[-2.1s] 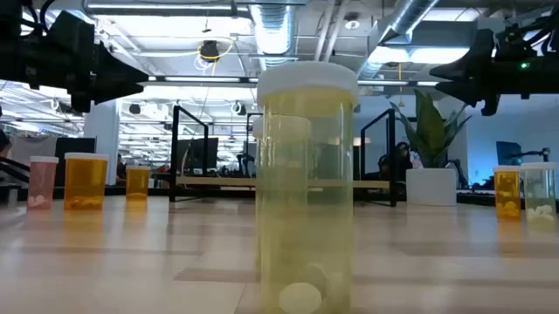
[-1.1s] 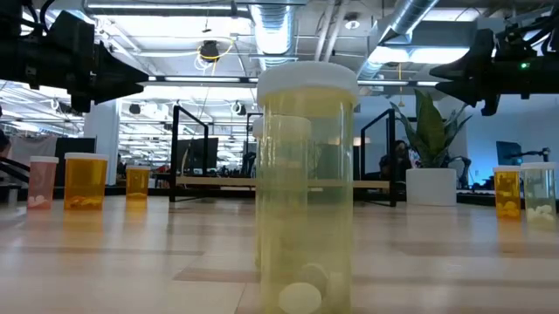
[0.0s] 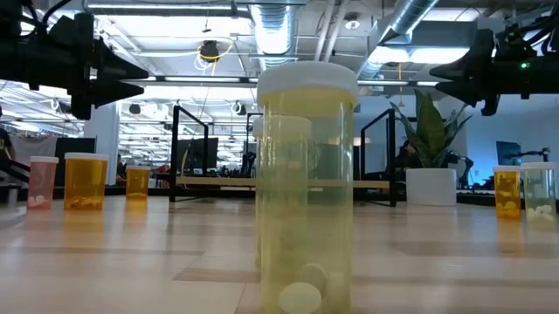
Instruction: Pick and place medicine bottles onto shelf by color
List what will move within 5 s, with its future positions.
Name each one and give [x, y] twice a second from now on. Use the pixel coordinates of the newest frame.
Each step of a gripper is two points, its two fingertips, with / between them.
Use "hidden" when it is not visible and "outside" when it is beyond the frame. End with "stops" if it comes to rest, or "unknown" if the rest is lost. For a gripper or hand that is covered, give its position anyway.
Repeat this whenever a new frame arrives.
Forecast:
robot's left gripper: [145, 90]/[149, 77] [148, 77]/[149, 58] outside outside [205, 15]/outside [141, 75]/[154, 75] [128, 84]/[150, 89] [127, 133]/[152, 132] [124, 163]/[152, 163] [124, 176]/[152, 176] [125, 176]/[149, 176]
robot's right gripper: [428, 71]/[434, 86] [428, 71]/[434, 86] [428, 71]/[434, 86] [428, 71]/[434, 86] [428, 71]/[434, 86] [428, 72]/[434, 86] [425, 88]/[432, 102] [424, 99]/[432, 112] stops

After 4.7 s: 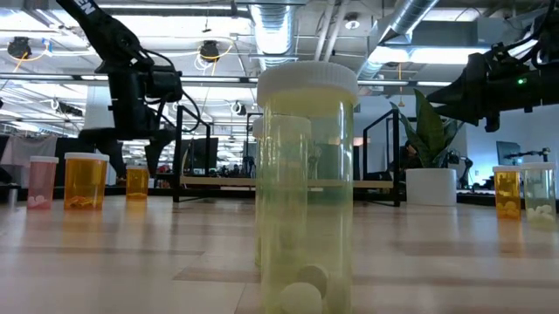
small amber pill bottle: [137, 182] [135, 182] [135, 174] [146, 139] [173, 105] [209, 106] [238, 112] [238, 140] [245, 149] [247, 149] [242, 153]
robot's left gripper: [124, 176]/[151, 176] [127, 176]/[146, 176] [130, 169]/[147, 169] [142, 130]/[158, 129] [170, 78]/[184, 75] [214, 81]/[227, 76] [238, 116]/[251, 113] [235, 145]/[249, 144] [237, 145]/[250, 145] [246, 142]/[253, 143] [243, 145]/[244, 146]

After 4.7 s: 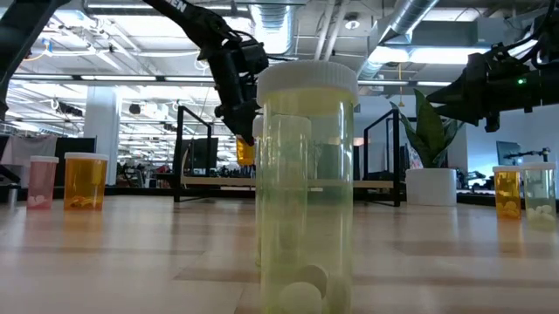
small amber pill bottle: [245, 150] [240, 155] [235, 159] [231, 163] stops
robot's left gripper: [245, 143]/[250, 144] [244, 144]/[244, 146] [241, 154]/[239, 156] [234, 156]/[233, 158] [235, 156]/[234, 157] [235, 157]/[233, 157] [236, 162]/[235, 162] [233, 163]/[232, 164] [233, 163]/[233, 164] [234, 161]/[235, 162] [239, 137]/[241, 136]

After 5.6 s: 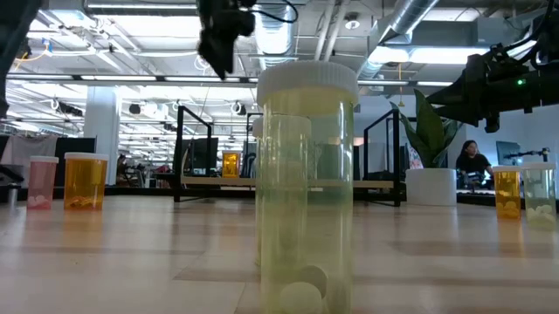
large amber pill bottle: [85, 181] [85, 181] [85, 181] [85, 181] [85, 181] [112, 163] [174, 132] [208, 127] [217, 141] [225, 154] [229, 147]
robot's left gripper: [216, 75]/[223, 70] [137, 89]/[157, 82] [89, 132]/[104, 129] [82, 169]/[93, 168] [83, 175]/[91, 174] [103, 163]/[110, 159] [189, 115]/[197, 106] [227, 125]/[233, 121] [223, 144]/[231, 142] [221, 150]/[229, 150] [228, 142]/[234, 142]

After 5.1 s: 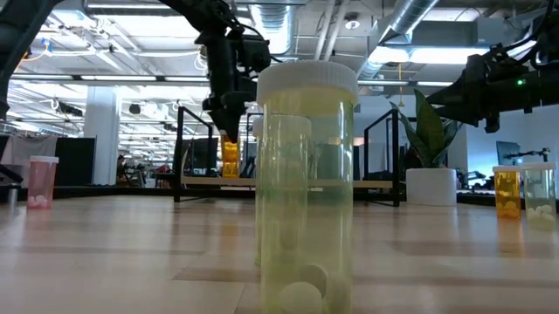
large amber pill bottle: [230, 146] [227, 152] [226, 160] stops
robot's left gripper: [227, 141]/[232, 142] [227, 148]/[225, 150] [226, 154]/[223, 156] [226, 155]/[223, 156] [226, 156]/[224, 157] [225, 156]/[223, 157] [226, 156]/[224, 157] [225, 160]/[223, 161] [224, 160]/[223, 161] [222, 159]/[223, 162] [222, 145]/[223, 146]

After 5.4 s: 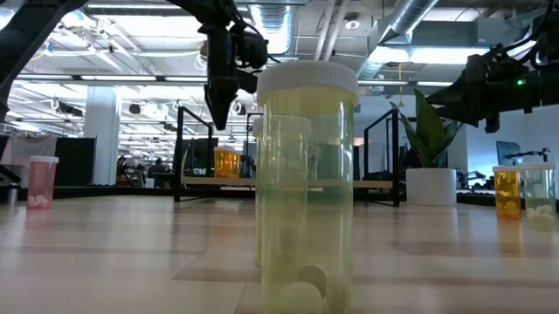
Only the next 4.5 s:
pink pill bottle: [42, 182] [42, 182] [42, 182] [42, 182] [42, 182] [43, 182] [103, 151] [176, 120] [229, 120] hidden
robot's left gripper: [218, 126]/[220, 125] [205, 78]/[209, 74] [91, 110]/[102, 107] [37, 155]/[60, 159] [41, 171]/[56, 176] [43, 173]/[51, 175] [84, 153]/[90, 152] [181, 115]/[186, 111] [240, 119]/[243, 117] [261, 140]/[264, 140]

